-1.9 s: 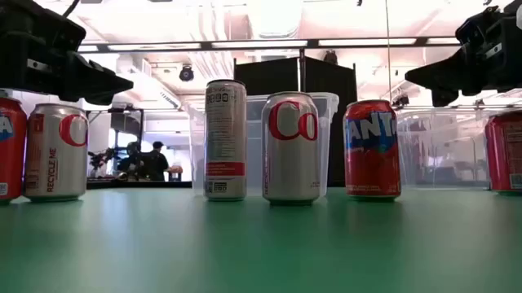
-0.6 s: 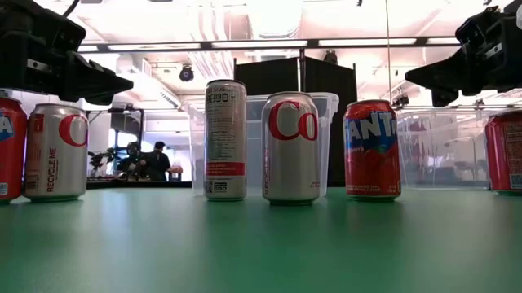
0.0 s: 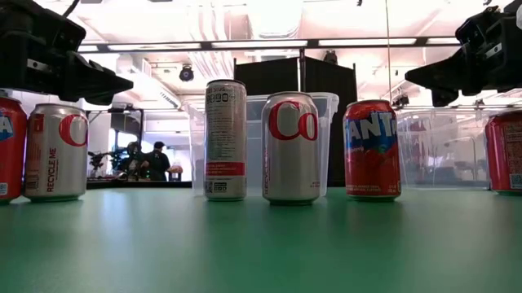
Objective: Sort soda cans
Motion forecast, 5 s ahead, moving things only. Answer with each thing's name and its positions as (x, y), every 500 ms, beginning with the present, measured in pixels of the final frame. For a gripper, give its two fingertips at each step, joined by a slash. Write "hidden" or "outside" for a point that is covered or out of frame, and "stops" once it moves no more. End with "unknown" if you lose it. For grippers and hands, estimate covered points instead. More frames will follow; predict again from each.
left gripper: (133, 85)/(130, 82) (133, 85)/(130, 82) (133, 85)/(130, 82) (133, 85)/(130, 82) (126, 19)/(124, 20) outside outside outside outside (208, 5)/(205, 7) outside
right gripper: (405, 76)/(407, 78) (405, 76)/(407, 78) (405, 76)/(407, 78) (405, 76)/(407, 78) (405, 76)/(407, 78) (405, 76)/(407, 78) (405, 76)/(407, 78) (407, 49)/(409, 51) (416, 14)/(418, 16) (402, 9)/(404, 12) (359, 14)/(361, 17)

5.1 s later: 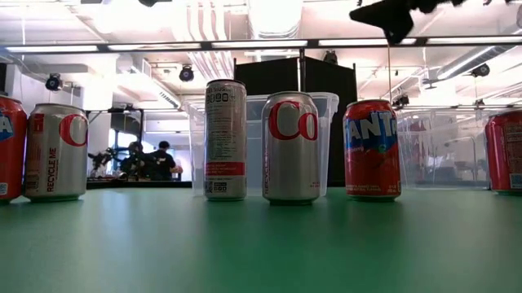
clear plastic bin: (261, 145) (261, 145) (261, 145) (271, 134) (281, 129) (289, 135) (290, 143) stops
left gripper: outside (189, 0)/(186, 1) (164, 18)/(162, 20) (169, 13)/(167, 15) (173, 11)/(171, 13) (175, 13)/(173, 15) (175, 13)/(174, 16) (175, 14)/(173, 17) (181, 4)/(174, 19) (176, 7)/(172, 14) (174, 8)/(172, 12)
right gripper: (350, 14)/(352, 17) (295, 35)/(299, 37) (262, 101)/(271, 102) (262, 90)/(269, 91) (262, 87)/(268, 88) (260, 98)/(266, 100) (256, 83)/(271, 89) (274, 94)/(300, 100) (297, 124)/(315, 126) (307, 125)/(314, 126) (314, 124)/(319, 125)

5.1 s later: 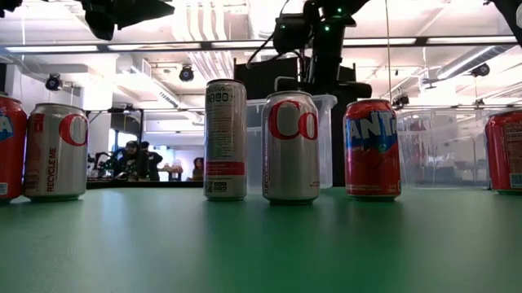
clear plastic bin: (444, 148) (444, 148) (444, 148) (444, 148) (442, 148) (434, 145) (426, 143) (414, 145) stops
left gripper: (174, 8)/(172, 12) (175, 5)/(173, 9) (174, 7)/(172, 10) (174, 8)/(172, 11) (174, 8)/(172, 11) (175, 4)/(172, 7) (176, 1)/(173, 2) stops
right gripper: (315, 125)/(321, 125) (318, 124)/(331, 124) (336, 91)/(354, 91) (359, 113)/(377, 112) (377, 129)/(393, 128) (372, 123)/(384, 122) (367, 117)/(375, 117) (359, 119)/(370, 119) (349, 115)/(376, 115) (332, 80)/(355, 82) (327, 56)/(342, 59)

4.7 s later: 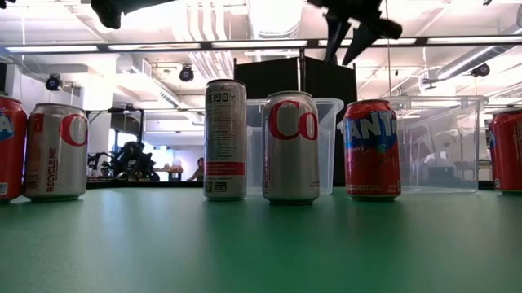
clear plastic bin: hidden hidden hidden hidden hidden hidden hidden hidden hidden (507, 41) (447, 124)
left gripper: (178, 0)/(175, 1) (180, 0)/(177, 1) (181, 0)/(178, 1) (181, 0)/(178, 1) outside outside outside outside (245, 0)/(242, 1) (246, 0)/(243, 1) outside
right gripper: (325, 63)/(344, 65) (328, 52)/(341, 55) (330, 38)/(338, 43) (334, 18)/(340, 28) outside outside outside outside outside outside outside

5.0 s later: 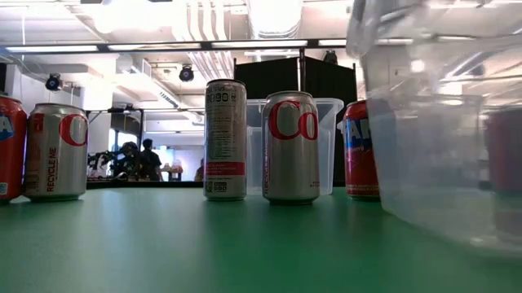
clear plastic bin: (447, 124) (445, 124) (417, 121) (388, 119) (388, 119) (385, 117) (378, 113) (370, 103) (354, 80) (375, 41) (362, 13)
red Fanta can: (372, 151) (372, 151) (367, 151) (363, 151) (363, 151) (362, 151) (331, 160) (285, 174) stops

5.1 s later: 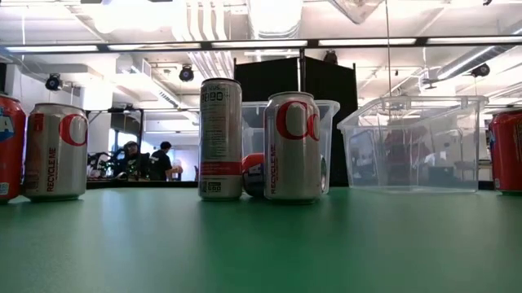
clear plastic bin: (357, 8) (297, 12) (202, 31) (164, 93) (153, 133) (150, 141) (147, 146) stops
red Fanta can: (285, 175) (285, 175) (285, 175) (285, 175) (285, 175) (285, 175) (285, 175) (281, 175) (272, 175) stops
silver Diet Coke can: (292, 148) (292, 148) (292, 148) (292, 148) (292, 148) (292, 148) (292, 148) (292, 148) (287, 147) (269, 147) (229, 146)
left gripper: outside outside outside (158, 90)/(162, 89) (158, 107)/(162, 105) (154, 118)/(158, 116) (149, 124)/(156, 124) (145, 110)/(154, 114) (152, 89)/(156, 88) (170, 44)/(169, 43) (181, 11)/(178, 13)
right gripper: outside outside outside outside outside outside (325, 140)/(330, 127) (314, 166)/(314, 149) (322, 156)/(315, 145) (296, 158)/(297, 148) (255, 162)/(262, 155)

